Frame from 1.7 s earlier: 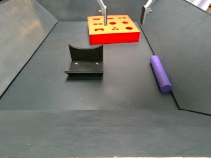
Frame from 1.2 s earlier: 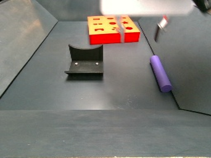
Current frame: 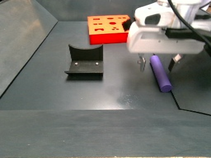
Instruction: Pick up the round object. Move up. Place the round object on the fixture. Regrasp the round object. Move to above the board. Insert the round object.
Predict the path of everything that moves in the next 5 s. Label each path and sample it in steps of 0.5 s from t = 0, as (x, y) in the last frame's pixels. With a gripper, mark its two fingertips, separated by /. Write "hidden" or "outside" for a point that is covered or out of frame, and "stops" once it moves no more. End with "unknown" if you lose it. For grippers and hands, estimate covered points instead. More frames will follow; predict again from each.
purple cylinder: (161, 73) (157, 73) (153, 73) (149, 73) (150, 74) (150, 74) (152, 68) (154, 58) (158, 46) (163, 31) (152, 22)
gripper: (143, 70)/(168, 70) (143, 80)/(168, 80) (138, 80)/(164, 80) (137, 83)/(162, 83) (144, 84)/(155, 83) (144, 85)/(155, 85) (144, 80)/(156, 80) (147, 69)/(160, 69) (151, 57)/(165, 57) (156, 42)/(171, 43) (140, 31)/(154, 32)

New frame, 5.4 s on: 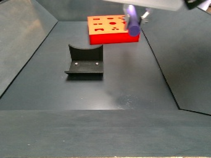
purple cylinder: (133, 20) (118, 18) (104, 13) (94, 9) (88, 12) (86, 20) hidden hidden hidden (85, 49) (85, 49)
gripper: (125, 29)/(137, 31) (111, 29)/(122, 30) (96, 25)/(108, 27) (87, 20)/(100, 20) (80, 20)/(93, 20) (80, 36)/(92, 35) (80, 53)/(92, 53) (79, 62)/(90, 62) (72, 57)/(96, 57) (69, 41)/(95, 41) (65, 21)/(93, 20)

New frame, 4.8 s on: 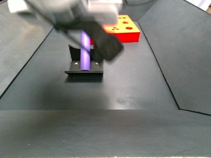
purple cylinder: (85, 49) (85, 49) (85, 49) (85, 49) (85, 49) (85, 49) (85, 49) (85, 49) (85, 49) (86, 49) (87, 37)
gripper: (67, 31)/(94, 31) (65, 2)/(93, 1) outside outside outside outside outside (69, 2)/outside (72, 25)/(97, 23) (78, 39)/(93, 38) (81, 27)/(92, 26)

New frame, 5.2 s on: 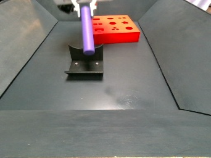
purple cylinder: (87, 30) (88, 11) (91, 2) hidden hidden hidden hidden hidden (113, 2) (113, 7) (113, 9)
gripper: (81, 19)/(92, 18) outside outside outside outside outside outside outside outside outside outside

